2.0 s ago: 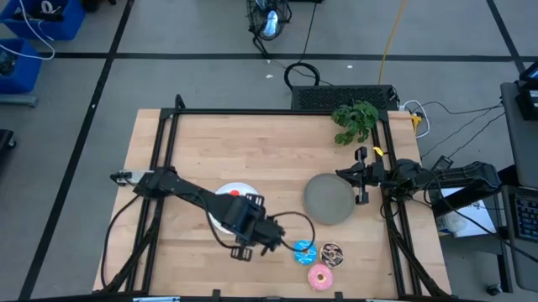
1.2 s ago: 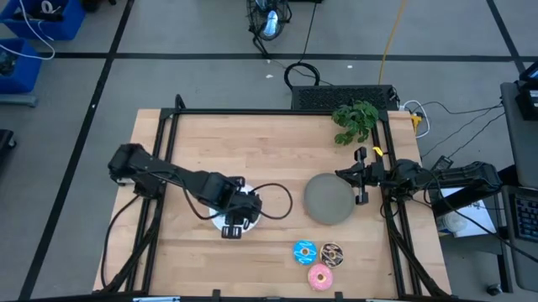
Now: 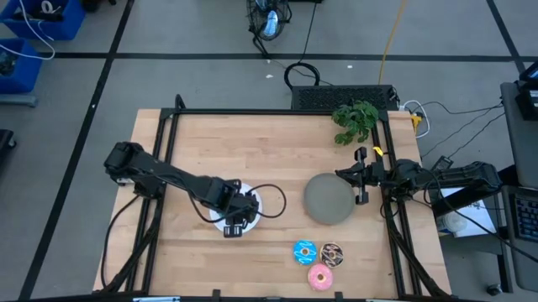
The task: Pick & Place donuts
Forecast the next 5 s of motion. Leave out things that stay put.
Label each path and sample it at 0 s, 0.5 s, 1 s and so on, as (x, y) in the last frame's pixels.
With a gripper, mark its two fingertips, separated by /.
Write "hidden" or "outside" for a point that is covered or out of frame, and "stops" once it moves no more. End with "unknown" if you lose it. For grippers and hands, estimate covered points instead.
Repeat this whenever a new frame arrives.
robot's left gripper: (242, 208)/(242, 216) (243, 214)/(243, 222) (242, 214)/(242, 222) (243, 213)/(243, 221) (239, 214)/(239, 222) (238, 213)/(238, 227) (240, 207)/(239, 224) (240, 211)/(240, 216) (241, 213)/(241, 213) (240, 213)/(240, 214) (239, 194)/(239, 194)

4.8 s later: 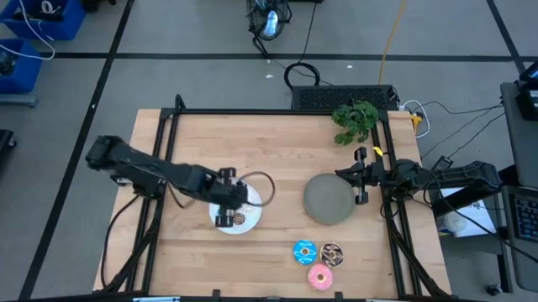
robot's left gripper: (241, 202)/(241, 202) (233, 180)/(233, 180) (223, 173)/(223, 174) (220, 172)/(220, 173) (219, 164)/(219, 166) stops
robot's right gripper: (336, 173)/(336, 173) (336, 172)/(336, 172) (336, 173)/(336, 173) (334, 171)/(334, 171) (338, 168)/(338, 168) (329, 165)/(329, 165) (320, 194)/(320, 194) (309, 234)/(309, 234) (328, 243)/(328, 243) (330, 251)/(330, 251) (330, 254)/(330, 254)

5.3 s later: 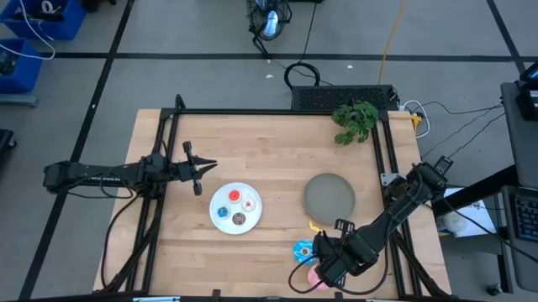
large chocolate donut with white stripes: hidden hidden hidden hidden hidden hidden (332, 254) (331, 250) (331, 246) (335, 239) (333, 234)
robot's right gripper: (332, 253)/(332, 253) (336, 253)/(336, 253) (330, 250)/(331, 246) (331, 249)/(335, 237) (333, 253)/(337, 242) (329, 254)/(332, 243) (333, 250)/(335, 243) (332, 244)/(332, 243) (332, 243)/(332, 242) (336, 237)/(337, 237) (334, 235)/(335, 234)

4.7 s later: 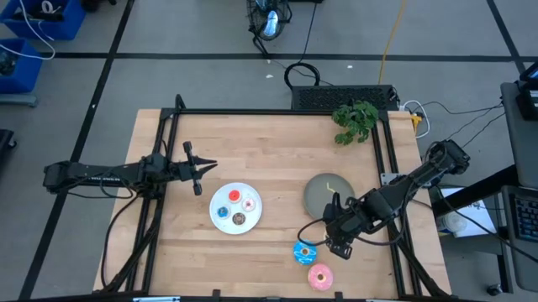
large chocolate donut with white stripes: (335, 237) (331, 232) (325, 230) (320, 208) (325, 187) (330, 177) (330, 176) (330, 178) (330, 184) stops
robot's right gripper: (336, 236)/(336, 236) (332, 232)/(332, 231) (324, 233)/(325, 232) (319, 203)/(320, 202) (322, 182)/(323, 181) (332, 171)/(332, 170) (328, 171)/(328, 170) (328, 170)/(329, 169) (329, 176)/(329, 176) (328, 185)/(328, 184) (328, 183)/(329, 183)

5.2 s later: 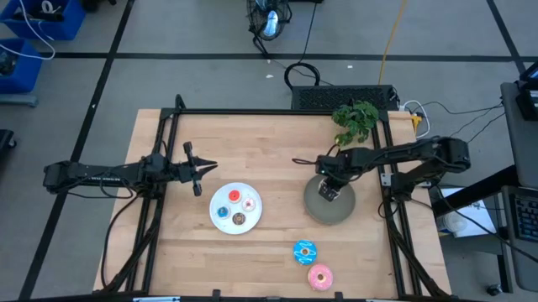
robot's right gripper: (328, 184)/(328, 184) (328, 186)/(329, 185) (327, 187)/(329, 184) (327, 186)/(329, 183) (324, 187)/(330, 179) (330, 186)/(336, 178) (328, 181)/(335, 171) (330, 178)/(334, 171) (324, 182)/(324, 182) (323, 185)/(323, 185) (316, 189)/(316, 189)

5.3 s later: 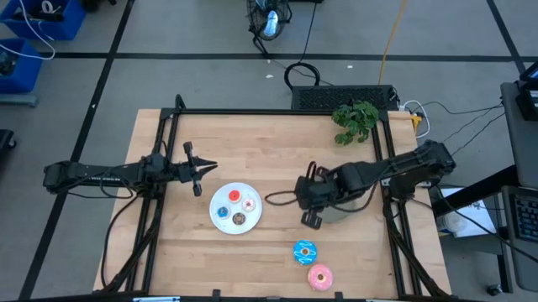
robot's right gripper: (304, 201)/(304, 201) (301, 235)/(301, 235) (298, 249)/(298, 243) (296, 258)/(296, 239) (300, 258)/(300, 240) (302, 252)/(302, 235) (301, 253)/(301, 237) (302, 251)/(302, 235) (304, 251)/(303, 240) (293, 245)/(293, 244) (297, 238)/(297, 237)

